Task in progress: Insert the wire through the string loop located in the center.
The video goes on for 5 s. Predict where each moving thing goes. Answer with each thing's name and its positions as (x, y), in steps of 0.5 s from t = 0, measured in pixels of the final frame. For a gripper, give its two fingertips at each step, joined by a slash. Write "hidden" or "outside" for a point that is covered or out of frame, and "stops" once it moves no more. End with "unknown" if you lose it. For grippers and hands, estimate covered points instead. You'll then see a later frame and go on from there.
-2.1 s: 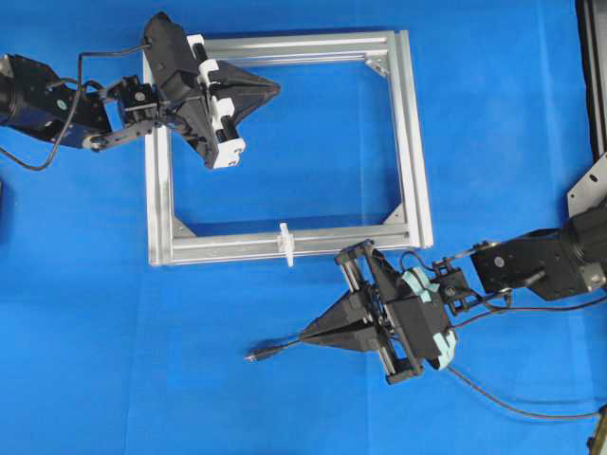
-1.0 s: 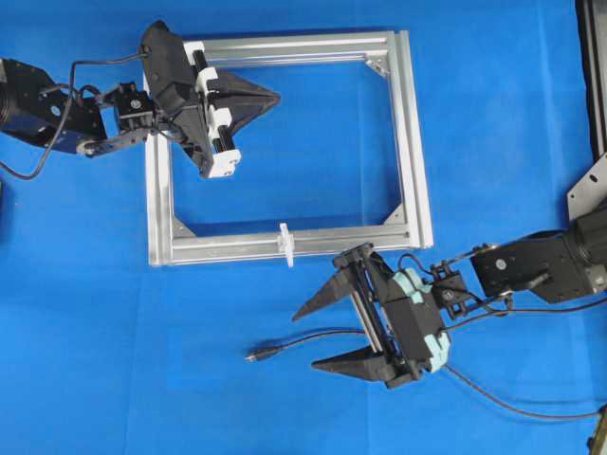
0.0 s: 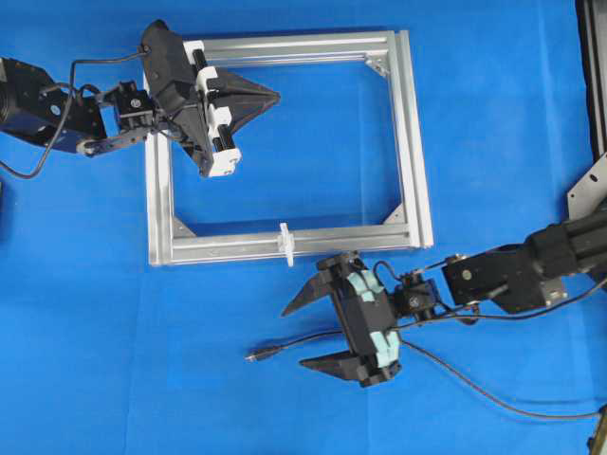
black wire with plug: (427, 355) (427, 355) (427, 352) (427, 349) (430, 338) (430, 336) (430, 336) (432, 334) (442, 328) (453, 322) (457, 303)
robot's right gripper: (301, 373)/(283, 312) (299, 369)/(284, 316) (292, 343)/(292, 341) (293, 343)/(293, 341) (299, 337)/(299, 335) (301, 336)/(300, 334) (301, 336)/(300, 334) (301, 336)/(300, 334) (300, 336)/(300, 334) (338, 324)/(338, 323) (357, 318)/(356, 316)

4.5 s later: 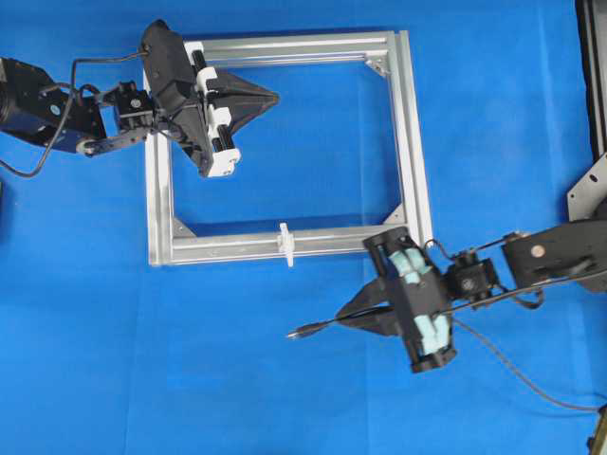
black wire with plug: (453, 321) (458, 302) (458, 277) (455, 255) (453, 254) (453, 254) (453, 254) (453, 254) (453, 254) (445, 261) (433, 270)
robot's right gripper: (340, 324)/(339, 322) (356, 318)/(356, 316) (348, 254)/(348, 253) (345, 232)/(345, 231) (345, 232)/(345, 230) (345, 234)/(345, 232) (345, 234)/(345, 233) (345, 235)/(345, 233) (345, 234)/(345, 233) (332, 241)/(332, 239) (301, 243)/(301, 242)

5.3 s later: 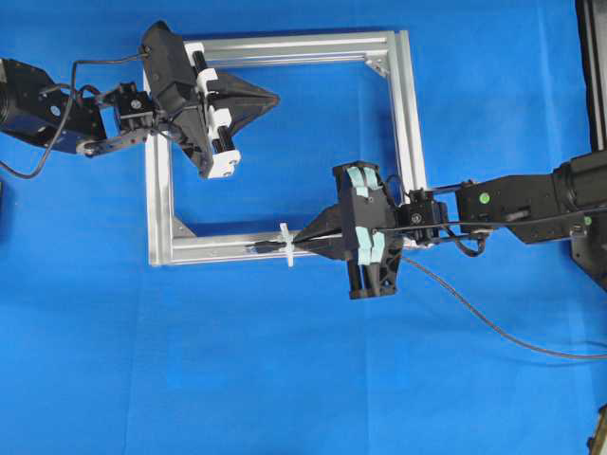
robot's left gripper: (275, 104)/(276, 107) (276, 109)/(277, 113) (270, 194)/(270, 199) (265, 232)/(265, 236) (267, 216)/(267, 256) (267, 214)/(267, 275) (263, 221)/(265, 280) (264, 221)/(265, 280) (264, 222)/(265, 280) (264, 223)/(265, 278) (266, 247)/(266, 255)

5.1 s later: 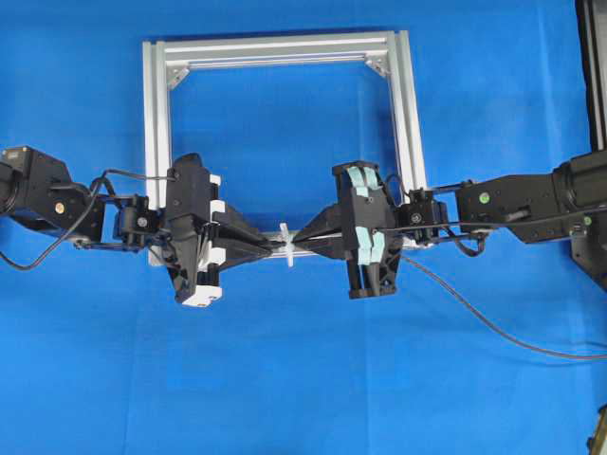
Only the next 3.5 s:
black wire with plug: (429, 273) (429, 273) (415, 280) (392, 293) (369, 302) (356, 303) (360, 303) (362, 303)
robot's left gripper: (265, 247)/(265, 255) (265, 247)/(265, 255) (265, 246)/(265, 255) (227, 242)/(227, 250) (151, 240)/(150, 249) (124, 243)/(123, 252) (130, 246)/(128, 255) (131, 210)/(126, 267)
robot's right gripper: (296, 244)/(296, 242) (296, 248)/(295, 237) (298, 276)/(295, 211) stops

